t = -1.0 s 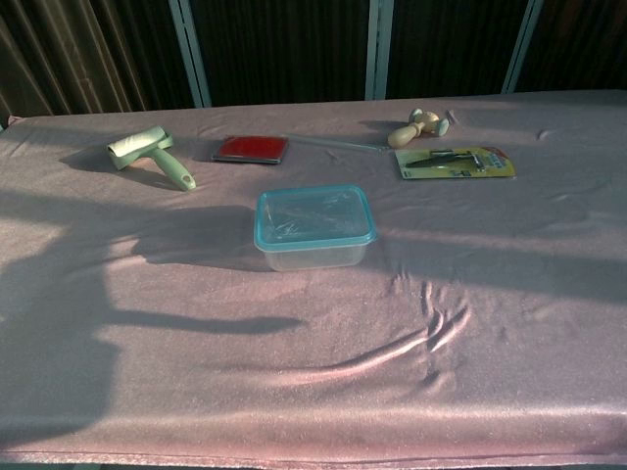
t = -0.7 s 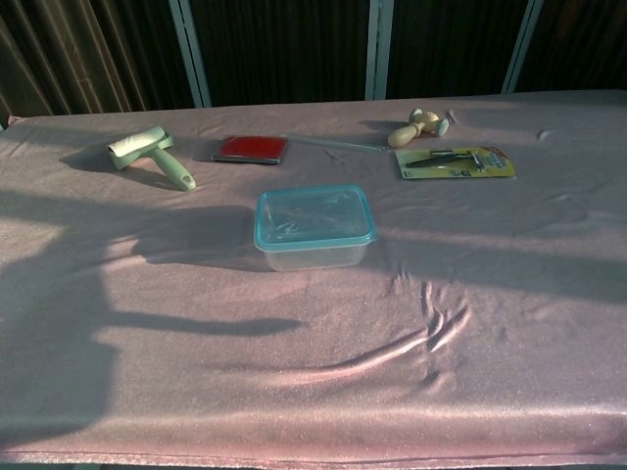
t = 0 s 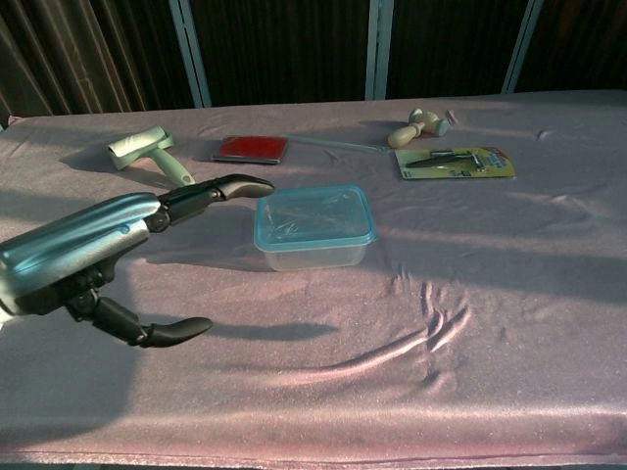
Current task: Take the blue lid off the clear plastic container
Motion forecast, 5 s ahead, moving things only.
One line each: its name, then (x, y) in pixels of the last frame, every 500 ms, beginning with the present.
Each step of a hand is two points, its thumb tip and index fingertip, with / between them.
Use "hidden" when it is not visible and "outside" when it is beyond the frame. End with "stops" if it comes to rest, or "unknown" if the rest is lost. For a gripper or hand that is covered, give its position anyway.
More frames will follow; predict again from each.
blue plastic lid: (315, 216) (315, 216) (315, 216) (310, 212) (307, 211) (320, 222) (335, 234) stops
clear plastic container: (315, 230) (315, 230) (315, 230) (310, 226) (307, 225) (320, 235) (335, 248) (337, 253) stops
left robot hand: (212, 323)/(274, 189) (331, 265)/(365, 167) (323, 255)/(352, 168) (313, 251)/(336, 172) (306, 253)/(329, 174) (319, 265)/(341, 182) (331, 279)/(355, 193) (331, 285)/(358, 198) stops
right robot hand: outside outside outside outside outside outside (511, 318)/(453, 245) (424, 291)/(404, 250) (389, 283)/(385, 257) (384, 279)/(384, 255) (384, 271)/(386, 250)

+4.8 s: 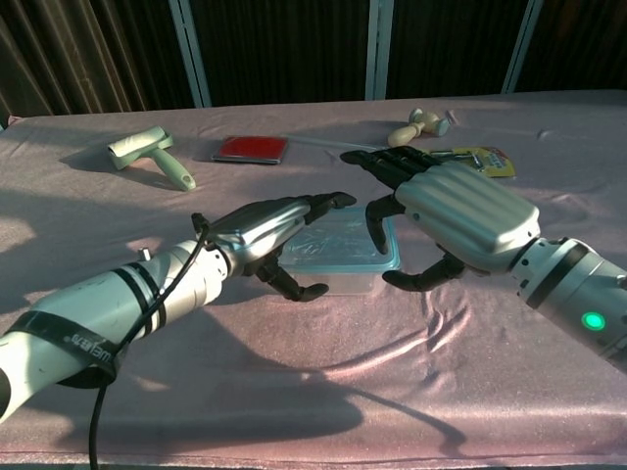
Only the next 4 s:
blue plastic lid: (336, 239) (336, 236) (331, 234) (330, 228) (330, 230) (339, 216) (407, 173) (480, 187) (508, 227)
clear plastic container: (336, 254) (335, 253) (330, 251) (331, 253) (330, 252) (340, 252) (352, 254) stops
left robot hand: (328, 287)/(357, 201) (327, 289)/(356, 203) (319, 289)/(349, 203) (318, 292)/(349, 205) (318, 291)/(348, 204) (321, 291)/(355, 198) (291, 266)/(324, 178) (239, 268)/(274, 179) (141, 297)/(188, 202)
right robot hand: (382, 275)/(384, 254) (386, 265)/(389, 244) (380, 256)/(383, 234) (376, 235)/(377, 214) (368, 236)/(372, 227) (382, 211)/(389, 202) (451, 173)/(458, 163) (520, 189)/(526, 180) (573, 254)/(535, 185)

